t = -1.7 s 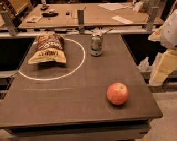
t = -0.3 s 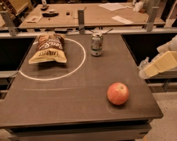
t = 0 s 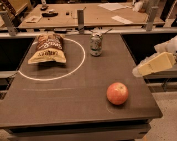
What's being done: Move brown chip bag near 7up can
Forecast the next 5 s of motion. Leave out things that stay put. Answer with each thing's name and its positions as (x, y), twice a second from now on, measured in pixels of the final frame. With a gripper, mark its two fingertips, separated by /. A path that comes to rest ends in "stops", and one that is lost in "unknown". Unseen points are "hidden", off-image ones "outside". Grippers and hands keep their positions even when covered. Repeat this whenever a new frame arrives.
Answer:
robot gripper: (134, 73)/(155, 47) (121, 70)/(145, 42) (105, 77)/(134, 47) (87, 90)/(121, 56) (69, 103)/(104, 66) (50, 114)/(86, 73) (36, 116)/(76, 74) (29, 115)/(73, 74) (30, 113)/(76, 75) (34, 111)/(81, 77) (50, 103)/(94, 77)

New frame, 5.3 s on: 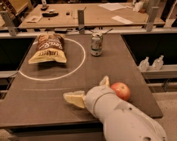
robot gripper: (64, 96)/(106, 77) (66, 88)/(105, 68) (65, 84)/(102, 65) (61, 80)/(95, 63) (51, 74)/(85, 57) (42, 67)/(76, 51) (36, 62)/(69, 46) (42, 61)/(63, 50) (48, 59)/(54, 55) (49, 58)/(54, 55) (50, 55)/(54, 53)

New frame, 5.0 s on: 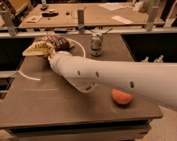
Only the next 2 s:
brown chip bag: (49, 47) (57, 48) (65, 49) (73, 50) (81, 50)
7up can: (96, 44) (99, 45) (102, 46) (105, 46) (107, 47)
robot gripper: (50, 55)/(54, 53) (56, 55)/(60, 54) (62, 55)/(66, 54) (70, 55)/(74, 54) (81, 54)/(85, 53)

